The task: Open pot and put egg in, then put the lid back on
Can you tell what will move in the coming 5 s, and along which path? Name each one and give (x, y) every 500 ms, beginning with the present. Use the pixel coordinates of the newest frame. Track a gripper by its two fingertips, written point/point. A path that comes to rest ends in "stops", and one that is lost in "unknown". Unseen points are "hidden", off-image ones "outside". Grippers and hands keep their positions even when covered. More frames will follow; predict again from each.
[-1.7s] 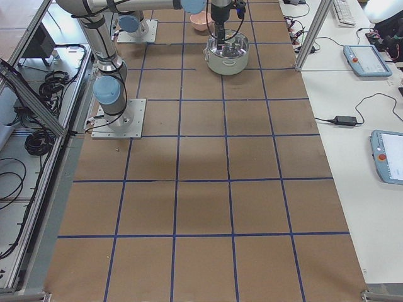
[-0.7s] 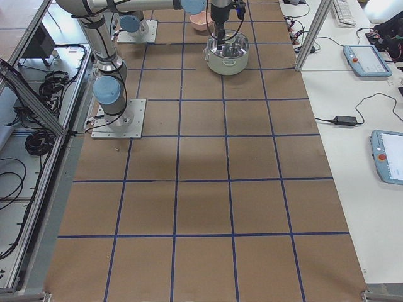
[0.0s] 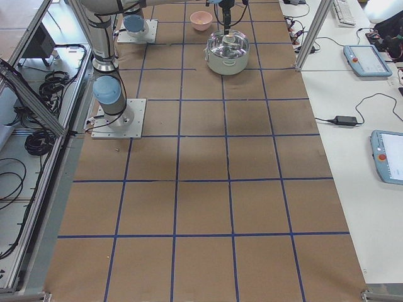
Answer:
glass pot lid: (228, 43) (228, 43) (228, 43) (228, 43) (228, 43) (228, 43) (228, 43) (228, 43) (226, 39) (225, 35) (222, 37)
robot's left gripper: (206, 0)/(206, 7) (203, 7)/(200, 13) (203, 12)/(198, 18) (201, 16)/(194, 21) (202, 17)/(195, 22) (203, 17)/(197, 23) (204, 18)/(196, 23) (206, 18)/(196, 23) (205, 19)/(196, 23) (204, 21)/(196, 24) (203, 22)/(198, 25)
robot's right gripper: (226, 23)/(227, 34) (229, 22)/(230, 32) (229, 30)/(229, 39) (232, 31)/(232, 41) (231, 33)/(233, 41) (231, 35)/(232, 41) (230, 35)/(231, 41) (230, 36)/(231, 41) (230, 29)/(231, 34) (229, 25)/(230, 31) (223, 29)/(225, 35)

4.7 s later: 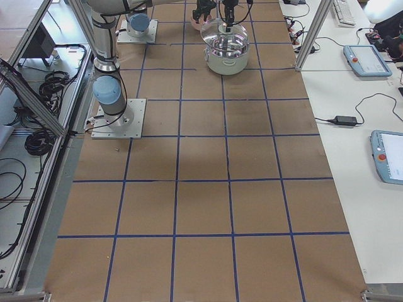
glass pot lid: (224, 33) (221, 40) (218, 46) (217, 49) (217, 49) (217, 48) (217, 48) (217, 48) (218, 47) (218, 47) (219, 44)
brown egg: (200, 21) (200, 21) (200, 21) (200, 21) hidden hidden hidden hidden hidden hidden (237, 50)
robot's left gripper: (204, 21)/(196, 25) (202, 22)/(198, 24) (204, 20)/(200, 22) (205, 18)/(201, 21) (210, 9)/(207, 12) (218, 6)/(215, 9) (224, 11)/(223, 15) (228, 22)/(228, 26) (231, 29)/(231, 33) (232, 13)/(231, 20) outside
robot's right gripper: (227, 26)/(228, 32) (222, 32)/(224, 38) (219, 39)/(220, 45) stops

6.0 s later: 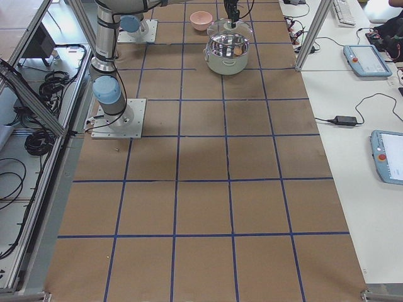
glass pot lid: (230, 31) (229, 35) (229, 38) (229, 41) stops
robot's right gripper: (230, 23)/(234, 27) (228, 26)/(232, 31) (227, 31)/(232, 36) (228, 32)/(233, 36) (227, 33)/(233, 37) (227, 33)/(233, 37) stops

